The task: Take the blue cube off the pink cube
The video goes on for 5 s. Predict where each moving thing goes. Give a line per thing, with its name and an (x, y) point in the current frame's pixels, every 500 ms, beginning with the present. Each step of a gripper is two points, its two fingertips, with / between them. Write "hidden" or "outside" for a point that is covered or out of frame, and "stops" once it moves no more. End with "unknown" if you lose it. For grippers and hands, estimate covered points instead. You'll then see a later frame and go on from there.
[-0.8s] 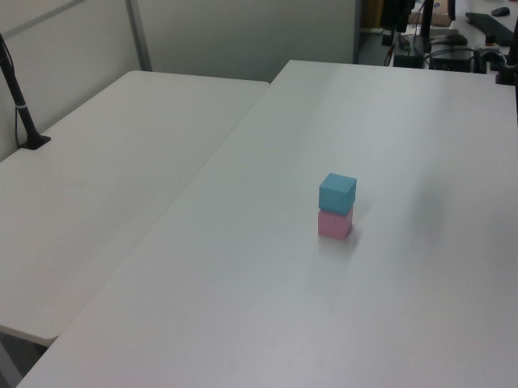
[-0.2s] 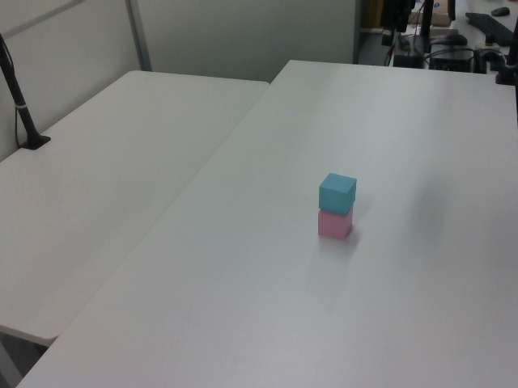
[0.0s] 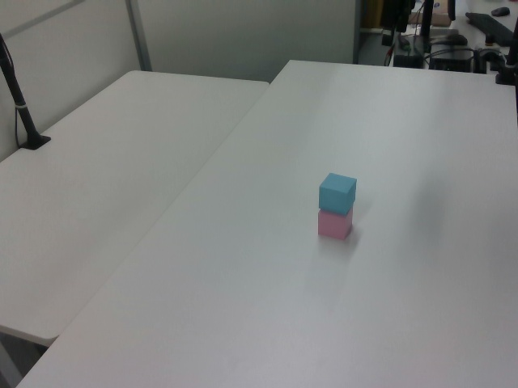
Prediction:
blue cube: (338, 194) (338, 194) (338, 194) (338, 194) (338, 194) (338, 194) (335, 191) (335, 171) (340, 144) (345, 153) (344, 162)
black robot gripper: (387, 44)/(397, 32) (387, 46)/(396, 33) (369, 93)/(377, 79) (344, 147)/(352, 130) (334, 182)/(343, 163) (332, 194)/(341, 177) (330, 193)/(338, 177) (333, 172)/(338, 158) (340, 145)/(343, 132) (345, 153)/(347, 140) (342, 158)/(345, 144)

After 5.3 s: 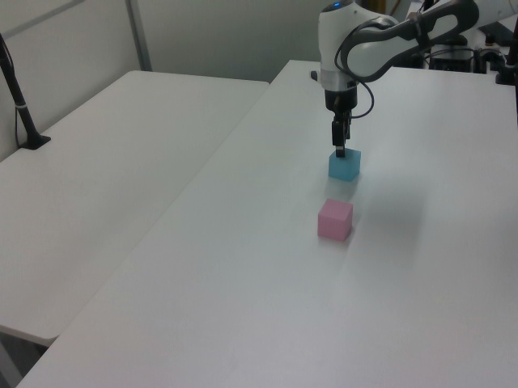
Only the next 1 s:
black robot gripper: (340, 156)/(344, 141) (357, 106)/(364, 92) (384, 69)/(392, 56)

